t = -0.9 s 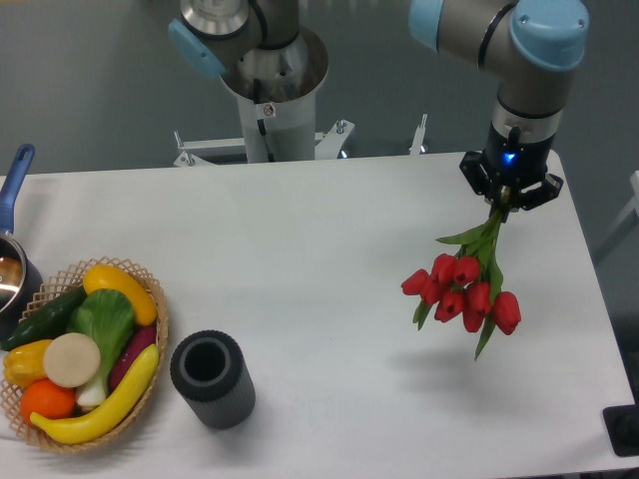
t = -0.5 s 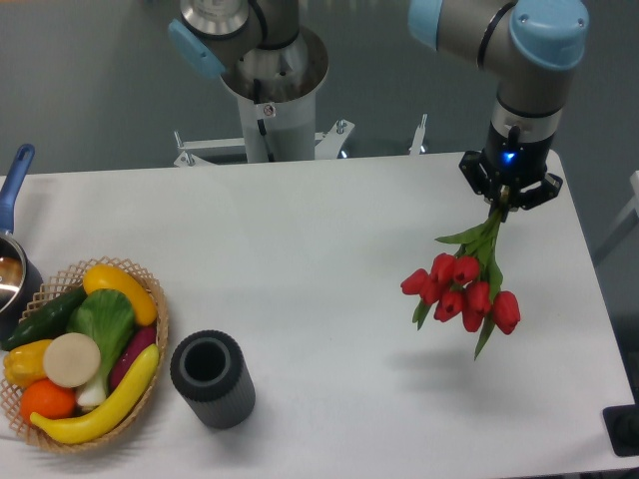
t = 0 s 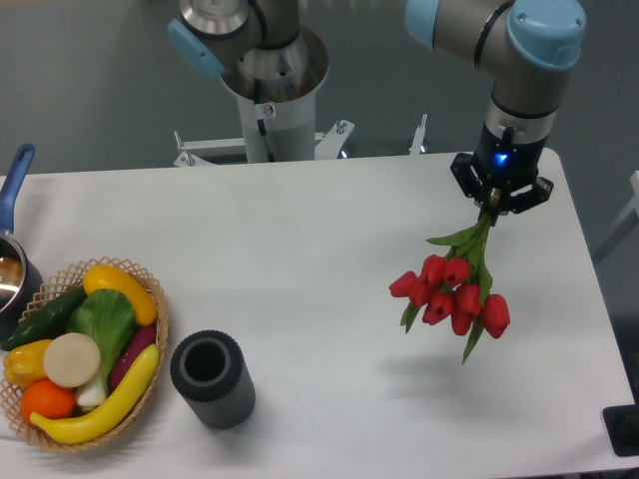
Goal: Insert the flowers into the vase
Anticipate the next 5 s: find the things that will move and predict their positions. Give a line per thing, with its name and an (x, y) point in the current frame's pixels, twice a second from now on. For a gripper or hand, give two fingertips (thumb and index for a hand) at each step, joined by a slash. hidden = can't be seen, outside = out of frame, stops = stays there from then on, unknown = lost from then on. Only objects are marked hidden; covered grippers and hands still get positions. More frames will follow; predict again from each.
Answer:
red tulip bouquet: (455, 284) (444, 297) (440, 319) (408, 317) (368, 305) (308, 300) (203, 327) (125, 349) (100, 354) (94, 344) (105, 342)
gripper: (489, 217)/(489, 217) (466, 234)/(466, 234) (461, 263)/(461, 263) (403, 283)/(403, 283) (372, 288)/(372, 288) (323, 302)/(323, 301) (255, 317)/(255, 317) (193, 344)/(193, 343) (167, 352)/(166, 351) (158, 348)/(156, 346) (165, 348)/(164, 346)

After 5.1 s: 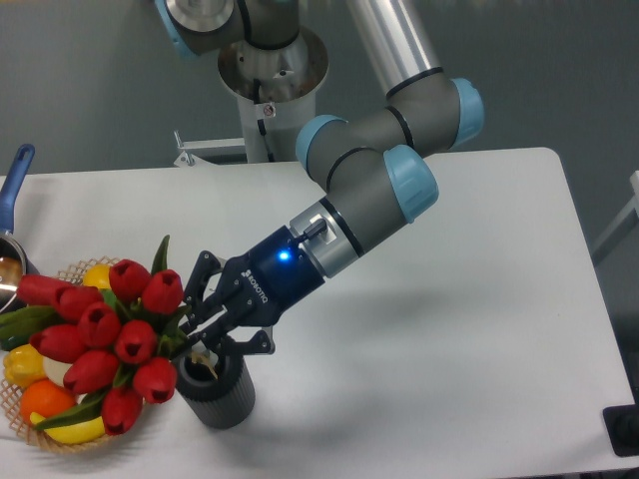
red tulip bouquet: (108, 341) (120, 348) (129, 349) (134, 354) (134, 368) (136, 373) (148, 358) (151, 358) (154, 358) (167, 338) (225, 216)
dark gray ribbed vase: (213, 380) (213, 380) (213, 380) (213, 380) (214, 380) (216, 381) (213, 385) (213, 386) (212, 386) (217, 360) (260, 263)
human hand: outside outside outside outside outside outside outside outside outside (242, 391)/(182, 357) (285, 288)/(233, 253)
gripper: (169, 351)/(168, 349) (178, 358)/(176, 355) (183, 358)/(182, 355) (185, 361)/(183, 356) (192, 371)/(184, 356) (196, 371)/(185, 350) (203, 368)/(191, 347) (244, 360)/(216, 317) (345, 336)/(297, 289) (454, 287)/(394, 252) (508, 270)/(445, 249)

